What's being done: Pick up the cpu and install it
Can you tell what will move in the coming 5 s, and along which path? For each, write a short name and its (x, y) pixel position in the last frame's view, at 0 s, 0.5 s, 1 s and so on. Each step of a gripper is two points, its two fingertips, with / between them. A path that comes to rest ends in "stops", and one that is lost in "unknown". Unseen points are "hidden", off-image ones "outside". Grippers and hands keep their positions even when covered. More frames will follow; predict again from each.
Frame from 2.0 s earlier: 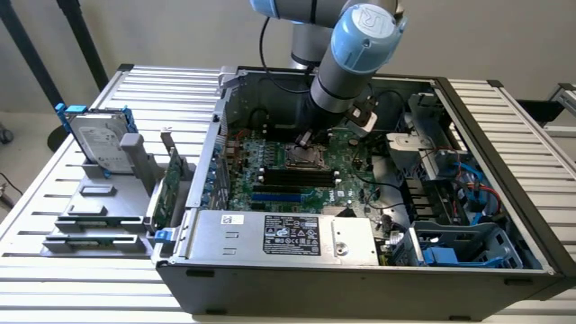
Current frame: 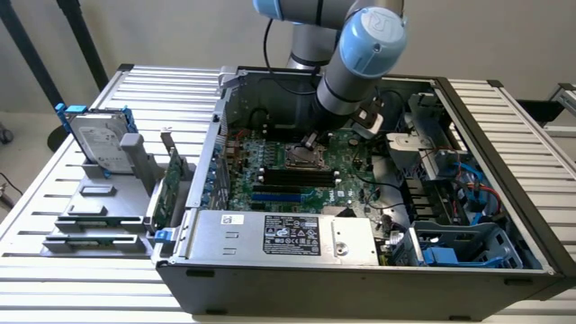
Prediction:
gripper: (311, 144)/(311, 144) (311, 144)/(311, 144) (311, 144)/(311, 144) (308, 143)/(308, 142) (302, 142)/(302, 142) (298, 141)/(298, 141) (294, 140)/(294, 140) stops

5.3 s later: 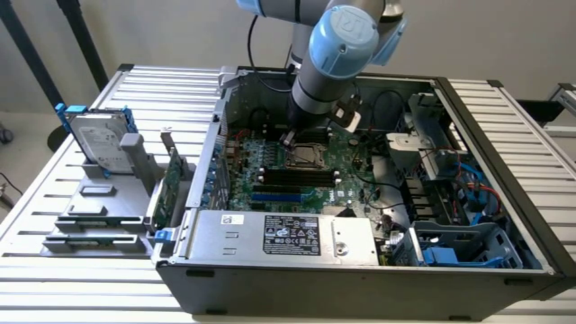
gripper: (292, 140)/(292, 140) (293, 140)/(293, 140) (293, 140)/(293, 139) (294, 144)/(294, 144) (294, 148)/(294, 148) (294, 147)/(294, 147) (294, 151)/(294, 151) (293, 153)/(293, 153) stops

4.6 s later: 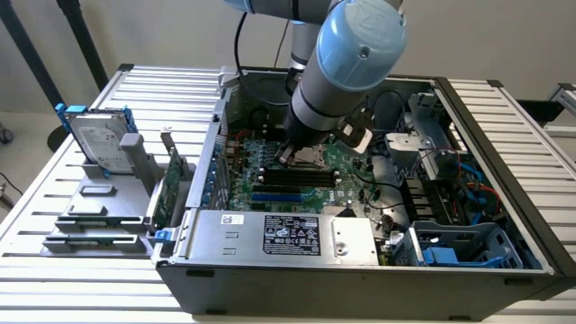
gripper: (290, 153)/(290, 153) (290, 154)/(290, 154) (289, 155)/(290, 155) (288, 156)/(288, 156) (287, 158)/(287, 158) (284, 161)/(285, 161) (283, 163)/(283, 163) stops

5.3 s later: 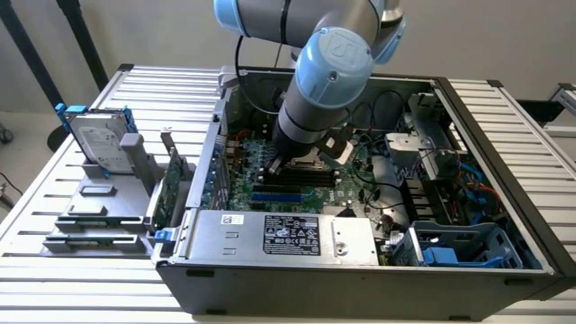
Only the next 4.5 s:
gripper: (281, 166)/(281, 165) (281, 166)/(281, 166) (281, 167)/(281, 167) (281, 167)/(281, 167) (281, 166)/(281, 166) (280, 166)/(280, 166) (276, 165)/(276, 165) (273, 164)/(273, 164) stops

